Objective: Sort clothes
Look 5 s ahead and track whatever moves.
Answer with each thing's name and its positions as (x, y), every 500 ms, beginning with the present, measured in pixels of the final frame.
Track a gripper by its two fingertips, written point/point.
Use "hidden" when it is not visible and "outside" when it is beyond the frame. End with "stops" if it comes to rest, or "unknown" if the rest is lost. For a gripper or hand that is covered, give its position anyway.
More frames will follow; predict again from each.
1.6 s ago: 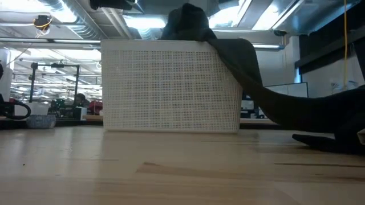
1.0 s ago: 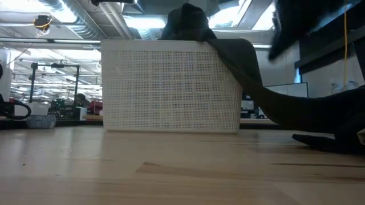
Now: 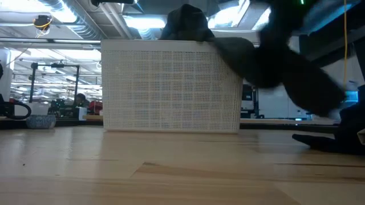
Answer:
dark green garment: (248, 60) (216, 51) (184, 43) (180, 48) (179, 50) (179, 50) (179, 50) (179, 50) hidden hidden hidden
black garment: (345, 134) (345, 134) (345, 134) (345, 134) (345, 134) (345, 133) (344, 132) (321, 109) (219, 65) (177, 30) (185, 34)
khaki garment: (362, 137) (362, 137) (362, 137) (362, 137) (362, 137) (360, 132) (358, 127) hidden (297, 145) stops
right gripper: (273, 59)/(269, 56) (235, 34)/(231, 31) (196, 9)/(193, 7) outside outside outside outside outside outside outside (174, 24)/(168, 20)

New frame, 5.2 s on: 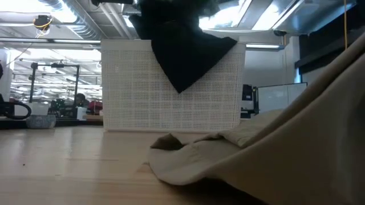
black garment: (184, 43) (182, 47) (177, 51) (174, 55) stops
khaki garment: (297, 145) (297, 145) (297, 145) (297, 145) (297, 145) (297, 145) (297, 145) (268, 131) (246, 125) (224, 120) (206, 90)
right gripper: (174, 24)/(168, 20) (198, 18)/(189, 10) (195, 39)/(187, 35) (192, 52)/(186, 50) outside outside outside outside outside outside outside

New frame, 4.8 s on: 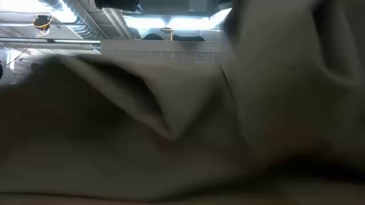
khaki garment: (211, 117) (199, 51) (189, 23) (183, 41) (179, 45) (177, 43) stops
left gripper: outside outside outside outside outside outside (94, 2)/(92, 1) (90, 14)/(89, 12) (87, 29)/(86, 27) (89, 39)/(87, 37) (95, 46)/(94, 44)
right gripper: outside outside outside (193, 43)/(184, 40) (197, 44)/(182, 39) outside outside (266, 5)/(265, 2) (283, 35)/(283, 31) (295, 41)/(295, 38) (297, 43)/(297, 40)

